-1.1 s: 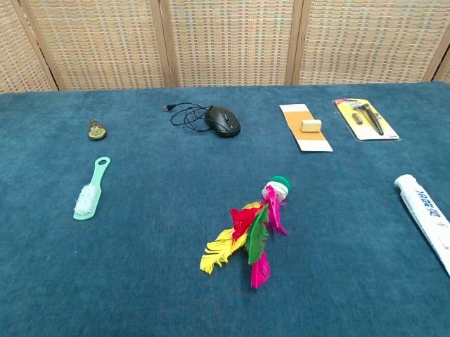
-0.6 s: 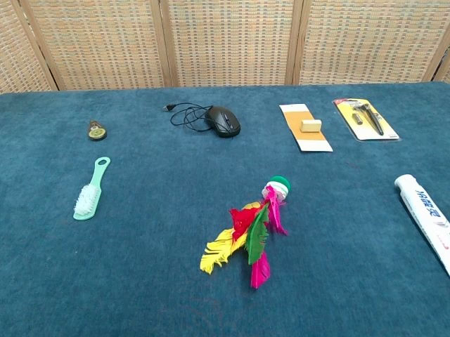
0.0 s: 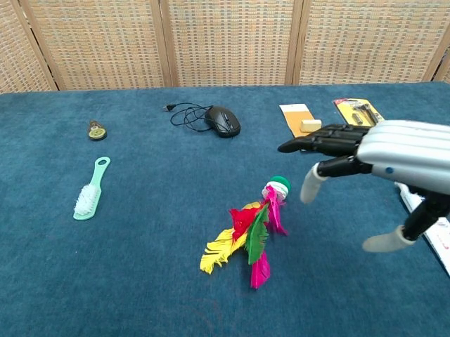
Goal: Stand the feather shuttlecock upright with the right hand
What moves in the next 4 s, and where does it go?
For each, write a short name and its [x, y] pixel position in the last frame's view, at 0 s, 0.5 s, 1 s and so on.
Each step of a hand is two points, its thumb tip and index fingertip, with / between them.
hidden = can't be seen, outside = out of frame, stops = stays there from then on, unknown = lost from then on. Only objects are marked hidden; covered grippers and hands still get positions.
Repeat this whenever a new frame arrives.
colorful feather shuttlecock: [252, 230] [252, 230] [252, 230] [252, 229] [250, 227] [247, 192] [258, 151] [281, 145] [286, 142]
five-fingered robot hand: [365, 246]/[305, 201] [310, 247]/[265, 215] [282, 246]/[254, 226] [265, 238]/[253, 230] [256, 227]/[250, 226] [255, 183]/[249, 178] [282, 141]/[274, 122] [311, 139]/[297, 95] [321, 132]/[302, 62]

